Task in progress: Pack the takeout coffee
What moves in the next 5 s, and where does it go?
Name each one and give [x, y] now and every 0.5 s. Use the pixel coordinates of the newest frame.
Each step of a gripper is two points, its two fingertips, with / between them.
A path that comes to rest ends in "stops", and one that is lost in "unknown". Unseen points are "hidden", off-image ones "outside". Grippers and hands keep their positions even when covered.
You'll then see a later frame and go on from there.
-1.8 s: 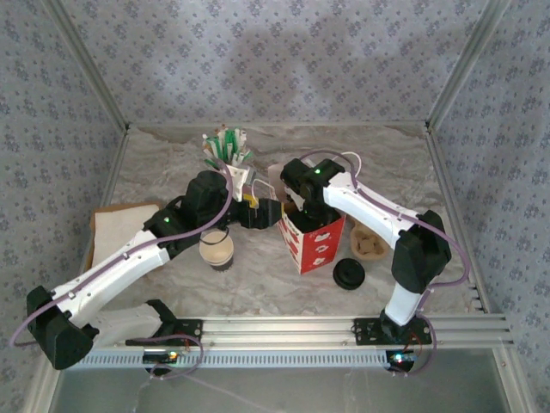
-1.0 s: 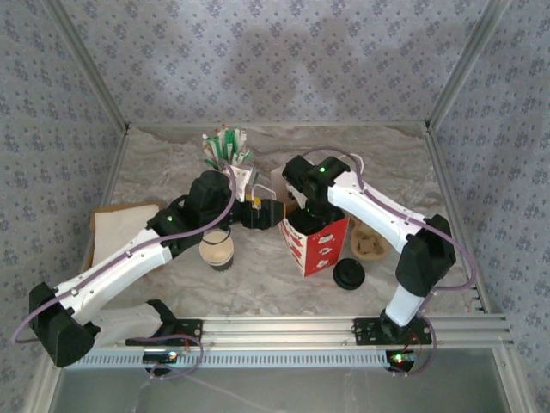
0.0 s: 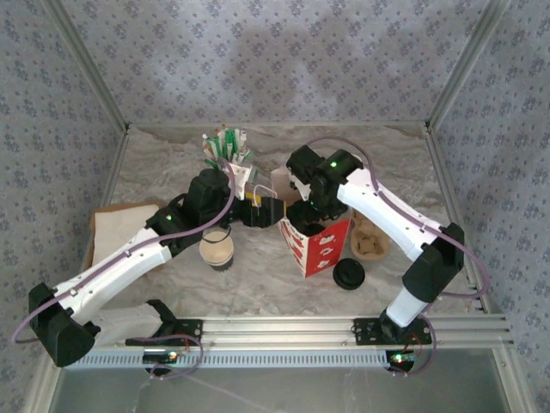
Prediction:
robot's left gripper: [261, 200]/[285, 205] [259, 198]/[283, 204] [259, 198]/[283, 204] [257, 197]/[281, 203] [255, 194]/[278, 201] [248, 194]/[271, 201] [234, 196]/[257, 204] [225, 207]/[249, 213] [228, 214]/[249, 216] [242, 219]/[257, 219] [224, 208]/[242, 205]
robot's right gripper: [298, 229]/[326, 216] [299, 226]/[328, 213] [301, 224]/[330, 211] [303, 219]/[333, 207] [306, 210]/[337, 200] [314, 204]/[344, 195] [340, 197]/[371, 191] [365, 195]/[396, 196] [382, 206]/[407, 213] [371, 219]/[388, 227] [365, 217]/[382, 226]

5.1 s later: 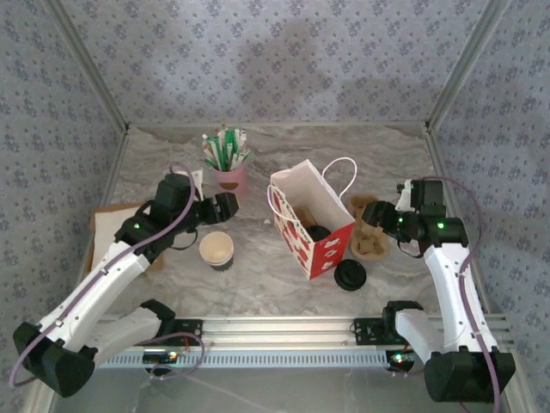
green wrapped straw: [220, 160] [220, 160] [220, 160] [220, 160] [220, 160] [220, 160] [219, 160] [218, 159] [217, 157] [216, 154] [216, 149]
robot's left gripper: [215, 205]/[235, 200] [192, 168]/[209, 161] [201, 161]/[215, 157] [204, 161]/[211, 159] [206, 161]/[209, 159] [205, 161]/[208, 160] [203, 162]/[207, 161] [204, 162]/[206, 161] [206, 160]/[206, 160] [203, 151]/[203, 151] [201, 141]/[201, 141]
robot's right gripper: [366, 214]/[383, 224] [371, 186]/[388, 195] [369, 184]/[386, 194] [369, 184]/[386, 194] [368, 183]/[385, 193] [368, 182]/[385, 192] [368, 182]/[385, 192] [368, 182]/[384, 192] [368, 182]/[384, 192] [370, 179]/[386, 190] [370, 175]/[386, 184]

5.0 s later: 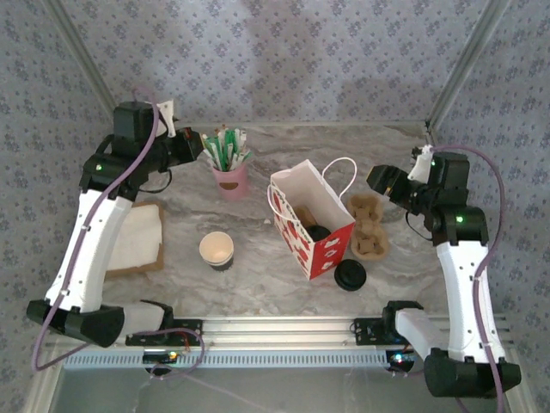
green wrapped straw: [216, 149] [225, 137] [250, 146] [275, 155] [290, 165] [300, 173] [303, 189] [304, 198] [305, 202] [306, 205] hidden
robot's left gripper: [201, 141]/[201, 141] [203, 134]/[203, 134] [223, 133]/[223, 133] [251, 144]/[251, 144] [272, 154]/[272, 154] [297, 164]/[297, 164] [299, 176]/[299, 176] [305, 185]/[305, 185] [304, 189]/[305, 190] [299, 184]/[313, 192] [290, 167]/[321, 183]

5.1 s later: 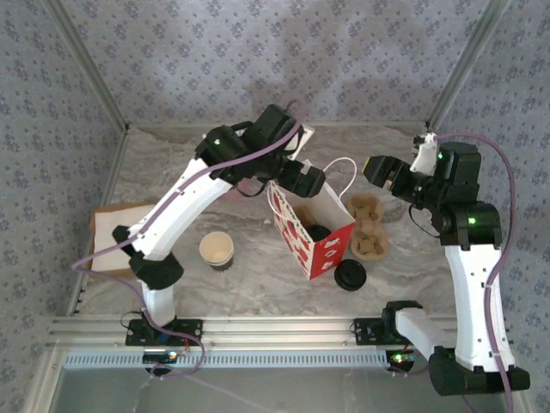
robot's left gripper: [283, 166]/[316, 182] [209, 165]/[243, 165] [154, 199]/[181, 180] [123, 230]/[140, 204] [115, 249]/[127, 225] [123, 248]/[132, 230] [125, 240]/[131, 229] [124, 238]/[129, 228] [123, 239]/[130, 228] [123, 234]/[128, 226] [123, 231]/[125, 226]
robot's right gripper: [366, 165]/[386, 175] [325, 156]/[344, 158] [248, 162]/[269, 156] [208, 196]/[229, 183] [198, 208]/[218, 194] [191, 208]/[211, 194] stops

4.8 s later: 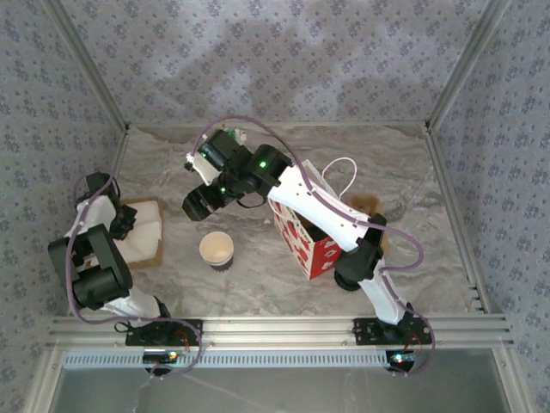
white paper napkin: [125, 231] [124, 227] [121, 219] [140, 188] [185, 171] [207, 172] [229, 172] [240, 170] [243, 167] [246, 163] [288, 167]
robot's left gripper: [124, 233]/[127, 228] [121, 225]/[122, 224] [115, 211]/[115, 211] [133, 182]/[133, 182] [178, 170]/[178, 170] [217, 174]/[217, 174] [235, 173]/[235, 173] [238, 166]/[238, 166] [238, 159]/[240, 157] [222, 155]/[236, 145] [210, 163]/[231, 157]
robot's right gripper: [190, 212]/[211, 198] [190, 212]/[210, 198] [190, 213]/[210, 199] [193, 211]/[213, 195] [207, 204]/[226, 182] [217, 198]/[232, 173] [234, 200]/[249, 176] [233, 194]/[242, 177] [232, 178]/[232, 178] [247, 170]/[248, 170] [289, 174]/[289, 173]

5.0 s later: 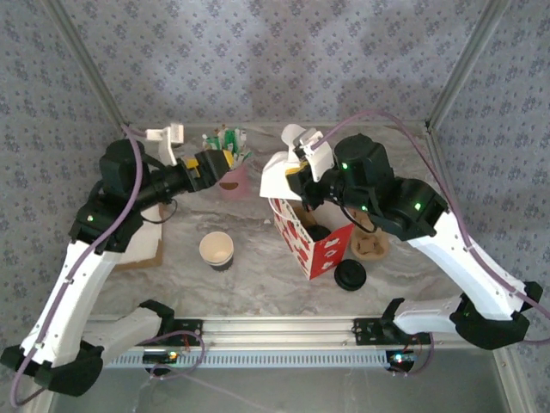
white paper napkin: [288, 167] [295, 178] [302, 188] [305, 190] [307, 187] [308, 185] [303, 189] [304, 202] [305, 208] [305, 213] [307, 216]
robot's left gripper: [210, 163]/[230, 156] [241, 186]/[268, 188] [243, 189]/[271, 191] stops
robot's right gripper: [288, 174]/[289, 173] [317, 184]/[318, 184] [300, 195]/[301, 195] [301, 196]/[302, 195] [310, 190]/[311, 190] [312, 187]/[313, 187] [304, 194]/[305, 194] [301, 204]/[302, 203] [301, 211]/[302, 210] [297, 217]/[298, 217] [295, 213]/[304, 210]

